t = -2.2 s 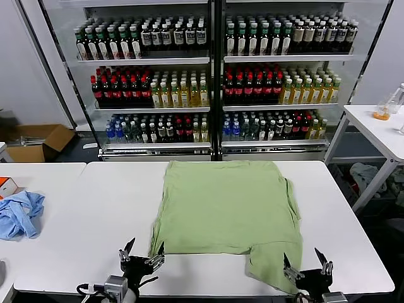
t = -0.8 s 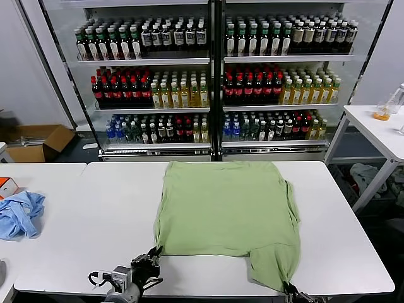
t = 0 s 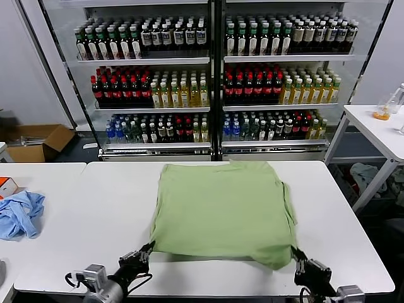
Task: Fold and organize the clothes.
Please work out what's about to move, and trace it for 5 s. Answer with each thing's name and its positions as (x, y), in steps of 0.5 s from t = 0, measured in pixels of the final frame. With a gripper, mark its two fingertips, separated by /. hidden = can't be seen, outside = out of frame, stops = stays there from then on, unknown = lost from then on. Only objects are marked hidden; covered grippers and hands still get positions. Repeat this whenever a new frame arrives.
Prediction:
green polo shirt: (225, 213) (222, 202) (222, 198) (222, 194) (222, 193) (222, 193) (222, 193) (222, 193) (222, 194) (222, 197) (222, 213)
robot's left gripper: (152, 242)/(154, 242) (145, 230)/(147, 230) (147, 214)/(148, 214) (155, 202)/(156, 202) (159, 194)/(161, 195) (157, 193)/(166, 195) (146, 202)/(167, 205) (150, 208)/(164, 209) (156, 211)/(159, 211) (155, 213)/(157, 213) (150, 233)/(152, 233)
robot's right gripper: (299, 241)/(297, 241) (301, 212)/(299, 212) (293, 187)/(292, 187) (290, 169)/(288, 169) (282, 173)/(280, 174) (284, 177)/(273, 182) (302, 202)/(280, 210) (294, 218)/(280, 222) (288, 222)/(286, 223) (292, 223)/(290, 224) (296, 243)/(295, 244)

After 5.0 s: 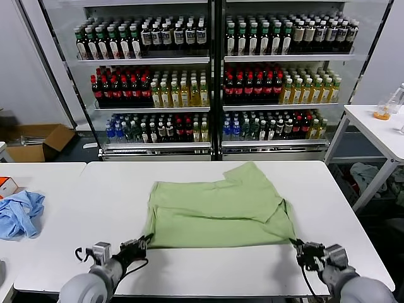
green polo shirt: (222, 213) (221, 228) (220, 231) (220, 231) (220, 231) (220, 231) (220, 231) (220, 230) (220, 229) (220, 226) (220, 230)
robot's left gripper: (150, 233)/(152, 233) (143, 249)/(145, 250) (127, 227)/(142, 229) (125, 199)/(147, 201) (135, 192)/(155, 194) (142, 193)/(162, 195) (148, 194)/(162, 196) (156, 196)/(159, 196) (154, 192)/(155, 192) (148, 188)/(149, 188) (147, 197)/(148, 198)
robot's right gripper: (296, 243)/(295, 244) (302, 262)/(296, 265) (309, 218)/(288, 226) (287, 183)/(265, 188) (274, 171)/(254, 176) (270, 176)/(250, 180) (264, 181)/(251, 183) (257, 183)/(255, 183) (256, 175)/(255, 175) (263, 168)/(262, 168) (278, 181)/(276, 181)

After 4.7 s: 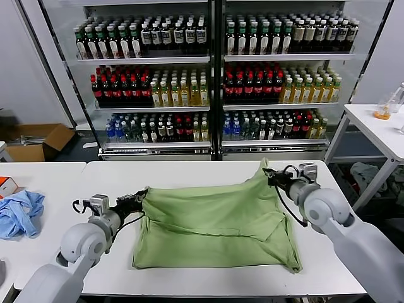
green polo shirt: (220, 225) (220, 232) (220, 239) (219, 243) (218, 242) (217, 242) (216, 242) (211, 241) (189, 239) (168, 236) (160, 235)
robot's left gripper: (146, 190)/(147, 190) (148, 205)/(149, 205) (150, 228)/(151, 228) (148, 232)/(149, 233) (142, 231)/(153, 233) (130, 231)/(154, 233) (136, 235)/(155, 236) (143, 237)/(147, 237) (115, 233)/(116, 233) (74, 214)/(76, 214) (121, 204)/(123, 204)
robot's right gripper: (269, 170)/(267, 170) (282, 191)/(281, 191) (287, 212)/(285, 212) (284, 223)/(282, 223) (290, 221)/(277, 223) (296, 218)/(271, 223) (297, 216)/(272, 221) (297, 213)/(273, 218) (296, 211)/(272, 216) stops

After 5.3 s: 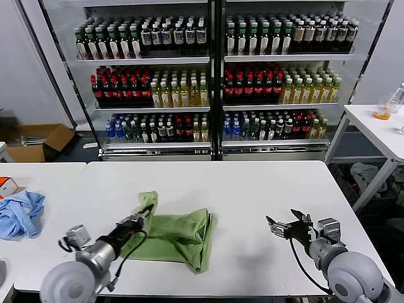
green polo shirt: (169, 235) (173, 237) (174, 239) (174, 239) (174, 239) (173, 238) (169, 236) (123, 226) (65, 213) (110, 222) (139, 220)
robot's left gripper: (147, 206)/(148, 206) (181, 215)/(183, 215) (182, 220)/(196, 220) (135, 225)/(158, 223) (128, 232)/(151, 229) (141, 231)/(149, 230) (145, 225)/(146, 225) (99, 215)/(100, 214) (50, 190)/(52, 189) (129, 212)/(131, 212) (183, 206)/(185, 207)

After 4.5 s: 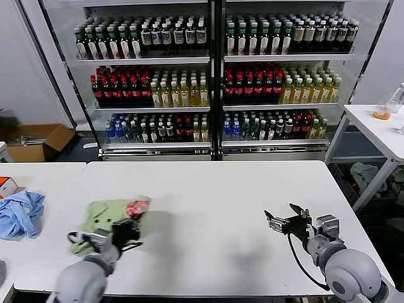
green polo shirt: (110, 222) (139, 220) (167, 217) (179, 216) (179, 214) (179, 213) (196, 201) (214, 194) (224, 190) stops
robot's left gripper: (129, 212)/(131, 212) (183, 206)/(185, 207) (204, 202)/(215, 207) (154, 198)/(179, 201) (120, 209)/(146, 208) (111, 212)/(138, 211) (113, 213)/(140, 212) (118, 211)/(144, 211) stops
robot's right gripper: (293, 206)/(268, 211) (296, 205)/(271, 211) (289, 204)/(265, 209) (250, 202)/(228, 204) (222, 206)/(204, 205) (214, 205)/(208, 204) (223, 196)/(221, 196) (245, 172)/(244, 173) (269, 168)/(257, 172) (296, 185)/(271, 189) (304, 194)/(276, 198)

